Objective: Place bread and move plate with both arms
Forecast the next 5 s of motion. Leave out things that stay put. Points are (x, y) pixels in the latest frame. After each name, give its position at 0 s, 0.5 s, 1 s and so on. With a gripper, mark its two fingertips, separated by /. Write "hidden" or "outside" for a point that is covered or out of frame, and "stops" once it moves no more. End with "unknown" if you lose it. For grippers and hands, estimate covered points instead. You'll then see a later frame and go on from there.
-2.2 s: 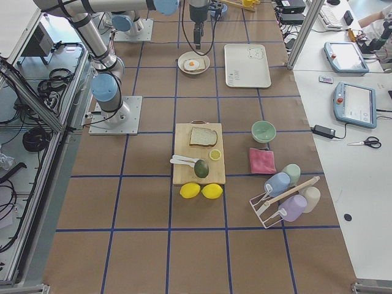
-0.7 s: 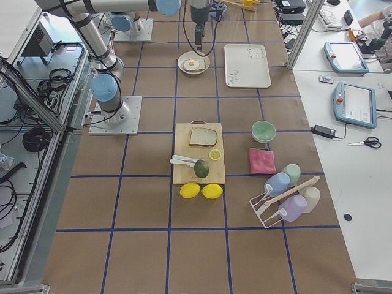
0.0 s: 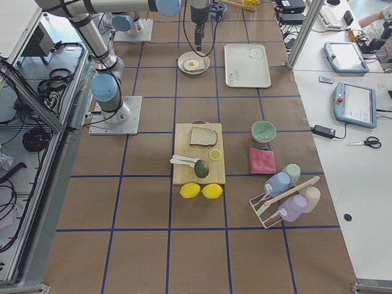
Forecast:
robot's right gripper: (202, 38)/(199, 50) (202, 39)/(199, 51) (202, 40)/(199, 52) (204, 44)/(201, 56) (212, 65)/(208, 76) (213, 89)/(209, 100) (214, 111)/(211, 120) (214, 121)/(211, 129) (213, 127)/(210, 135) (212, 129)/(210, 136) (211, 132)/(211, 134)

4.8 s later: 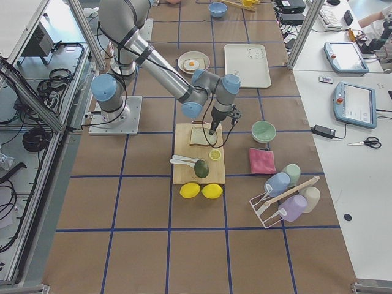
slice of bread: (203, 137) (203, 137) (206, 121) (209, 104) (202, 85) (194, 66) (190, 56) (191, 58) (193, 60) stops
robot's right gripper: (211, 131)/(210, 134) (212, 132)/(211, 133) (212, 124)/(212, 124) (215, 95)/(215, 96) (209, 65)/(209, 65) (198, 50)/(198, 50) (194, 50)/(194, 50) (196, 52)/(196, 52) (197, 52)/(197, 53) (206, 49)/(201, 54) (213, 44)/(210, 54)

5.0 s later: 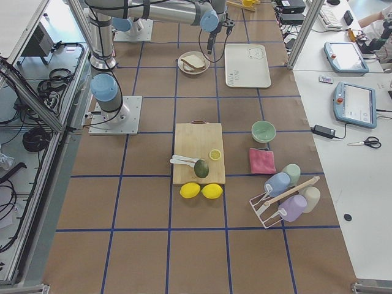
robot's left gripper: outside outside outside outside outside outside outside outside/(200, 5) (199, 17)/(199, 25) (198, 32)/(198, 40) (195, 40)/(194, 48)
robot's right gripper: (213, 44)/(209, 54) (211, 43)/(210, 54) (211, 43)/(212, 55) (212, 43)/(213, 55) (208, 39)/(209, 52) (204, 38)/(205, 50) stops

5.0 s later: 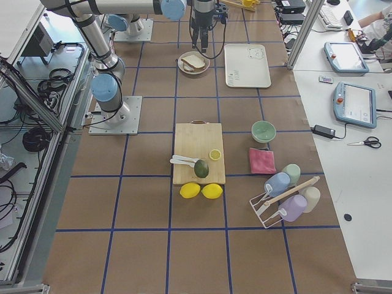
slice of bread: (194, 62) (193, 61) (193, 61) (194, 60) (196, 58) (209, 47) (222, 48) (237, 53) (248, 58) (249, 60) (249, 61)
round cream plate: (194, 63) (194, 63) (194, 63) (194, 61) (197, 59) (209, 48) (223, 49) (237, 53) (248, 58) (249, 61) (249, 61)
robot's left gripper: (195, 39)/(194, 47) (192, 44)/(191, 52) (192, 48)/(192, 53) (193, 51)/(193, 53) (196, 47)/(196, 48) (205, 37)/(205, 38) (224, 32)/(224, 32) (237, 38)/(237, 39) (242, 49)/(243, 49) (242, 49)/(244, 50) (230, 30)/(234, 34)

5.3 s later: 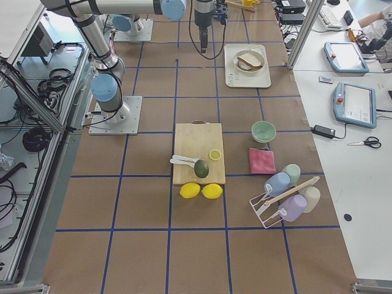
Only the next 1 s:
robot's left gripper: (219, 19)/(223, 23) outside/(205, 5) outside

